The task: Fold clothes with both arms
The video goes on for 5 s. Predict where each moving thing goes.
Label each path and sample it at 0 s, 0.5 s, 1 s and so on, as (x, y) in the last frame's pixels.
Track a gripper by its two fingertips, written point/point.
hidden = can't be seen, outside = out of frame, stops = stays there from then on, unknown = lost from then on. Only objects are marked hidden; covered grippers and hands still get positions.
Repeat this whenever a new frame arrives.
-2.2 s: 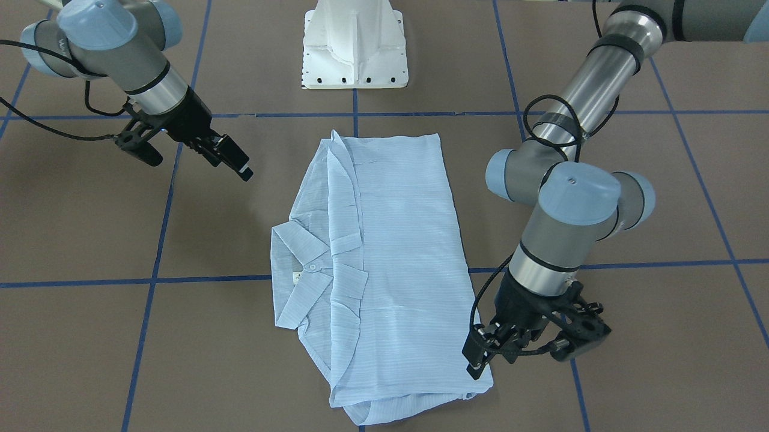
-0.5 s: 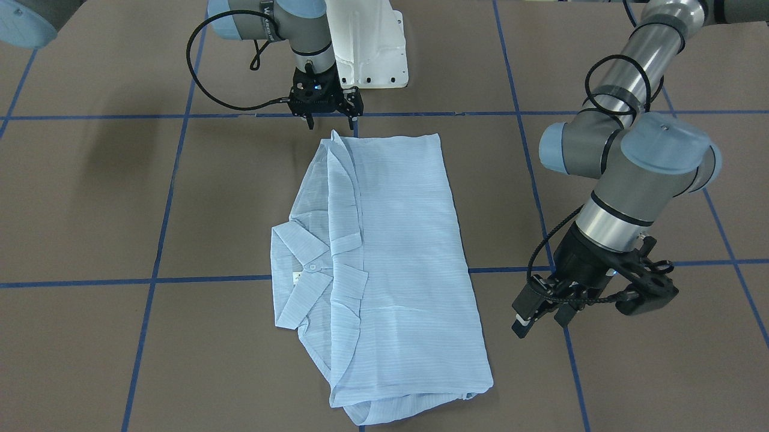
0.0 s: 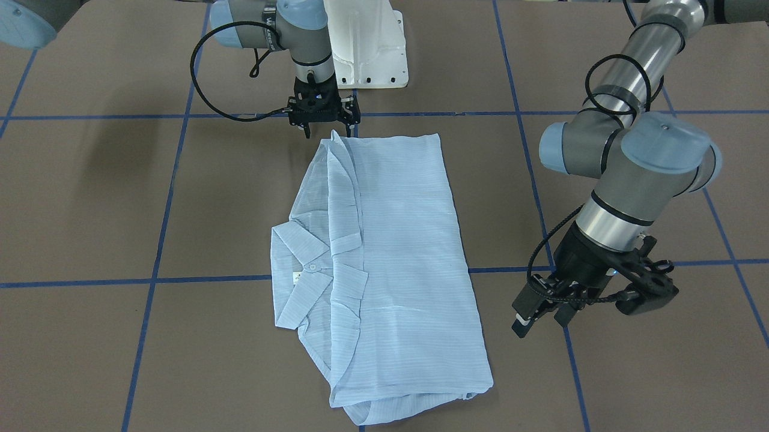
robot's left gripper: (558, 324)/(518, 333) (558, 324)/(518, 333) (556, 318)/(516, 327) (561, 316)/(520, 325) (561, 315)/(520, 324) (560, 313)/(520, 322) (562, 313)/(521, 322) (563, 313)/(522, 322) (563, 309)/(522, 317) (566, 306)/(526, 315) (569, 304)/(529, 312)
robot's right gripper: (348, 136)/(310, 137) (337, 154)/(299, 156) (315, 168)/(276, 170) (277, 151)/(236, 152) (303, 154)/(263, 155) (333, 183)/(292, 185) (320, 206)/(278, 208) (272, 201)/(229, 204) (283, 191)/(241, 188) (328, 166)/(296, 152) (342, 154)/(318, 135)

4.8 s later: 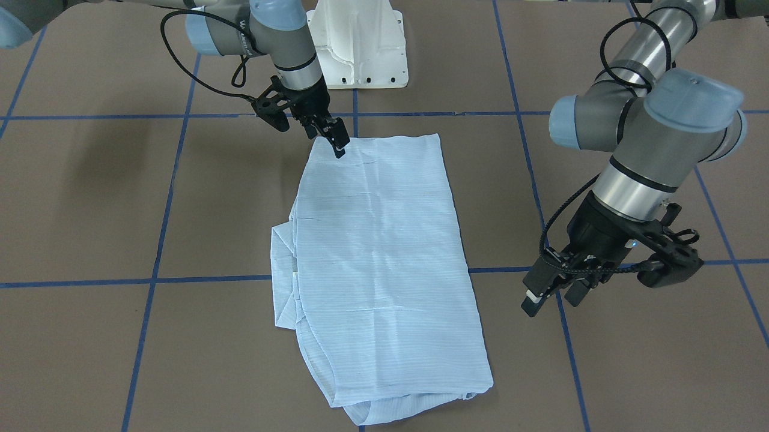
robot's left gripper: (569, 304)/(528, 313) (568, 303)/(528, 312) (568, 303)/(528, 311) (567, 303)/(527, 311) (567, 302)/(527, 310) (566, 300)/(526, 308) (564, 289)/(525, 296) (504, 216)/(472, 220) (446, 168)/(416, 175) (439, 149)/(410, 158) (444, 143)/(415, 152)
robot's right gripper: (340, 156)/(315, 138) (339, 155)/(317, 136) (335, 161)/(315, 142) (334, 164)/(314, 145) (331, 164)/(316, 151) (325, 159)/(325, 159) stops

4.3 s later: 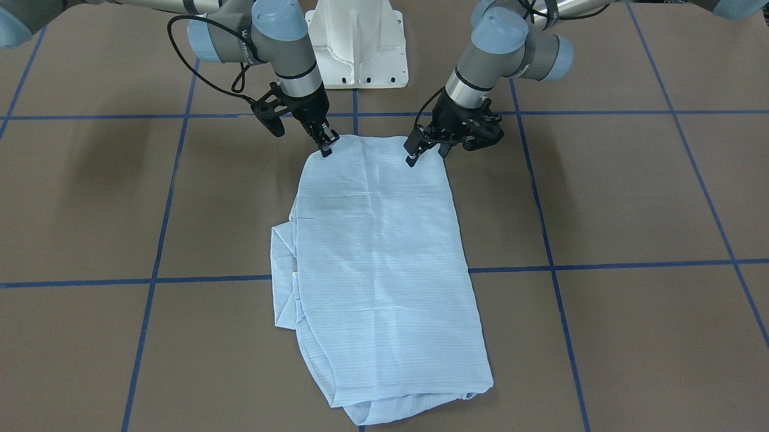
light blue striped shirt: (380, 280) (380, 280) (380, 280) (380, 280) (380, 283) (380, 287) (381, 291) (382, 305) (384, 319) (384, 324) (384, 326)
robot's left gripper: (439, 157)/(409, 165) (441, 144)/(413, 153) (444, 141)/(415, 150) (439, 143)/(417, 150) (429, 147)/(427, 148) (425, 149)/(425, 149) (447, 190)/(447, 190) (456, 259)/(456, 259) (467, 316)/(467, 316) (472, 335)/(472, 335) (480, 343)/(476, 345)
robot's right gripper: (327, 155)/(327, 155) (327, 154)/(326, 154) (327, 154)/(327, 153) (328, 153)/(328, 153) (328, 152)/(328, 152) (329, 150)/(328, 150) (326, 183)/(326, 183) (337, 255)/(337, 254) (333, 304)/(333, 303) (330, 323)/(330, 323) (329, 336)/(328, 335)

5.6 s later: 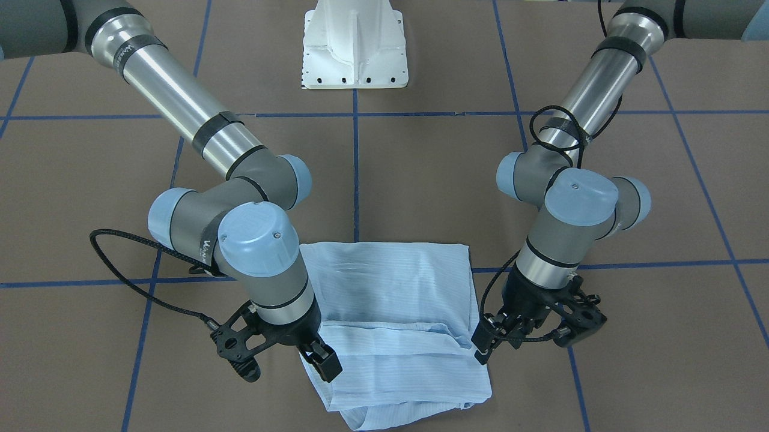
robot's left gripper: (512, 346)/(481, 360) (564, 329)/(531, 334) (658, 286)/(619, 276) outside/(758, 242) outside outside outside outside stops
robot's right gripper: (326, 374)/(296, 341) (284, 366)/(250, 333) (153, 314)/(109, 294) (15, 250)/outside outside outside outside outside outside outside outside

